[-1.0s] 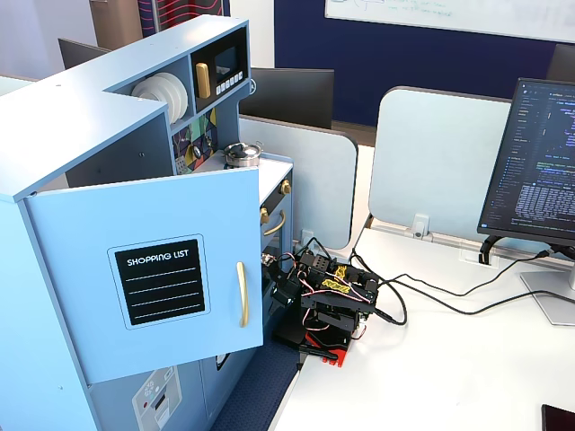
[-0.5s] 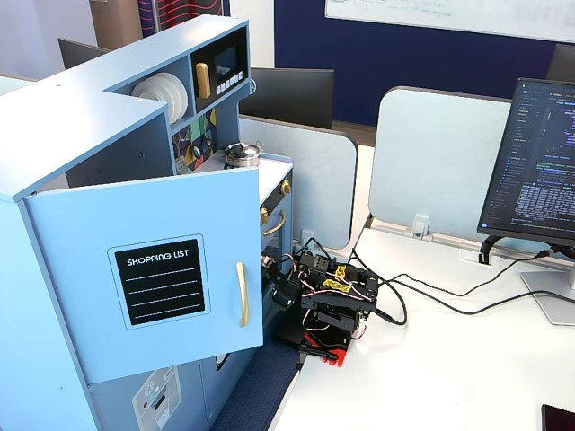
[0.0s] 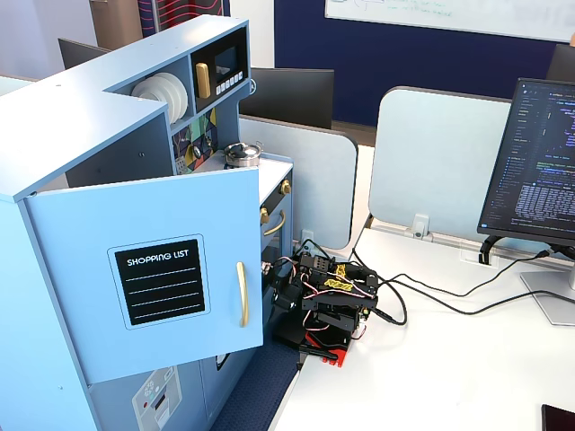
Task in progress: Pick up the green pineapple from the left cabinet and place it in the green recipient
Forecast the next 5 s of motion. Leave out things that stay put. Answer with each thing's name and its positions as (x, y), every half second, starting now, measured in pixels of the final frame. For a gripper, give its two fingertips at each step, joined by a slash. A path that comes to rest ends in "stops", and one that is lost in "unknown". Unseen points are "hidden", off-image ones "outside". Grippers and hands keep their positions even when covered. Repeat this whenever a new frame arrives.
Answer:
black robot gripper: (251, 315)/(254, 321) (237, 304)/(241, 312) (220, 284)/(224, 301) (203, 277)/(207, 297) (189, 276)/(193, 296) (177, 279)/(181, 298) (169, 287)/(173, 303) (164, 293)/(167, 304) (164, 287)/(167, 297) (188, 261)/(189, 271) (224, 224)/(223, 234)

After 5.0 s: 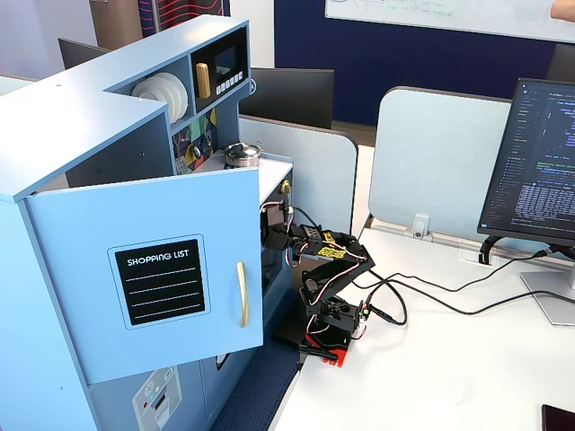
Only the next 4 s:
green toy pineapple: hidden hidden (214, 164) (189, 168) (179, 168) hidden hidden hidden hidden
black robot gripper: (224, 224)/(223, 234) (226, 187)/(223, 196) (216, 164)/(212, 172) (190, 168)/(188, 175) (181, 168)/(179, 175) (175, 169)/(178, 177) (192, 199)/(196, 207) (215, 238)/(218, 245) (237, 276)/(241, 283)

